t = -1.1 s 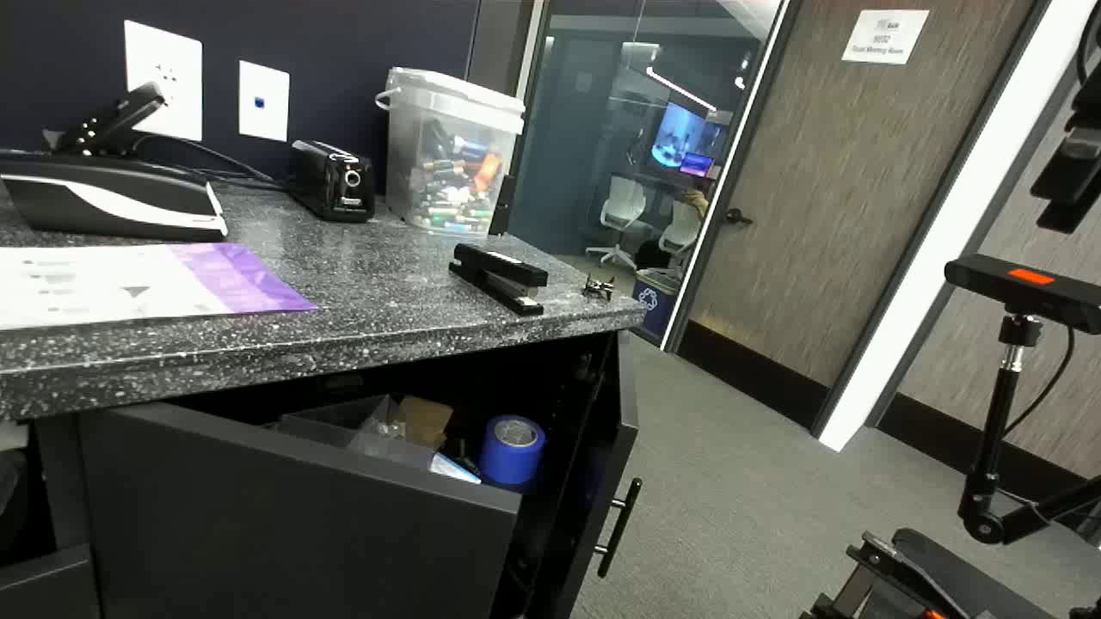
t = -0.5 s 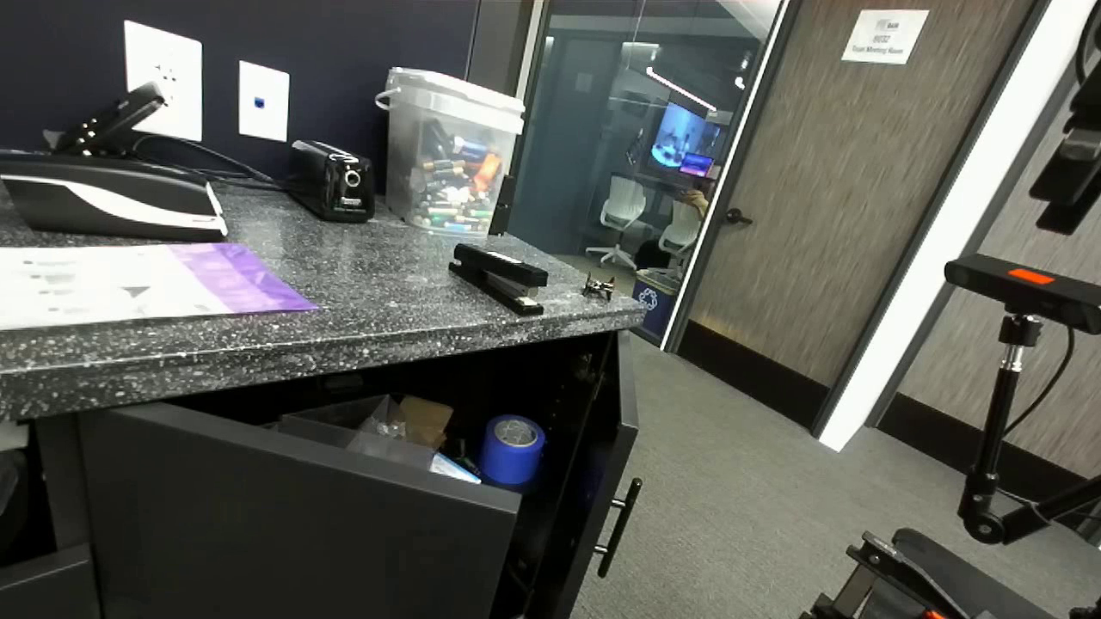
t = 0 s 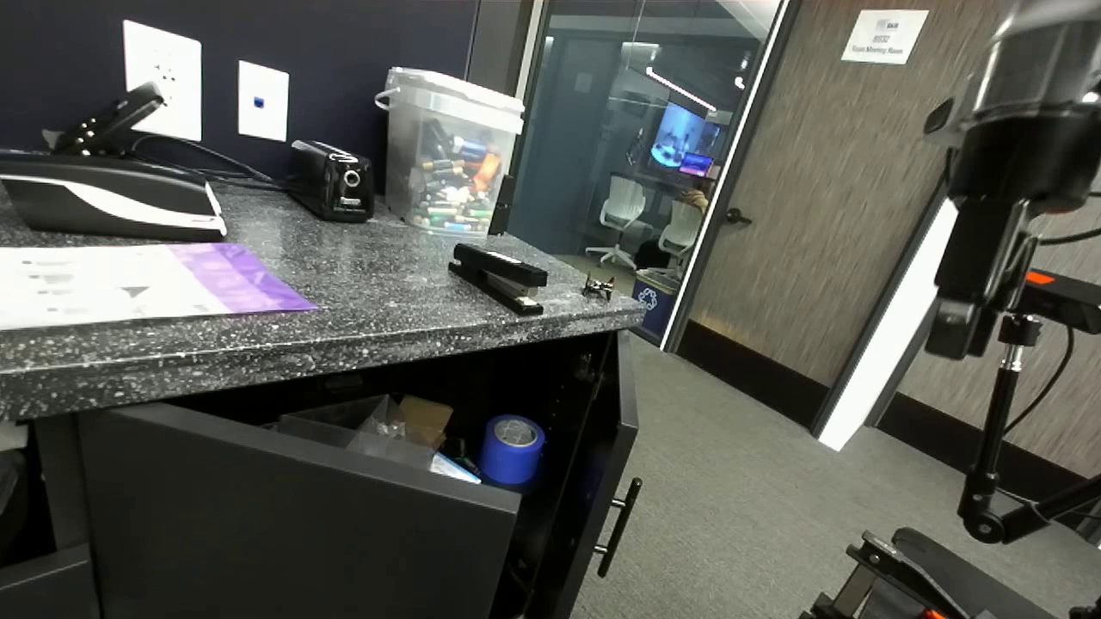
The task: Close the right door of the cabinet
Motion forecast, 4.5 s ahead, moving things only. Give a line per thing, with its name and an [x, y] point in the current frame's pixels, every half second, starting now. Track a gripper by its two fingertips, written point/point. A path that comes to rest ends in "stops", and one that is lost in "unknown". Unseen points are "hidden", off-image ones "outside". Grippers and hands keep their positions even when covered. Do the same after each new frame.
dark cabinet door with bar handle: [592, 506] [592, 506] [592, 506] [592, 506] [585, 506] [570, 504] [545, 499] [525, 493] [508, 487] [504, 485]
gripper: [967, 353]/[946, 356] [841, 436]/[812, 472] [772, 437]/[747, 475] [710, 450]/[680, 486] [677, 454]/[645, 489] [656, 442]/[624, 474] [625, 434]/[590, 464] [604, 437]/[565, 464] [570, 422]/[526, 443] [571, 439]/[524, 457]

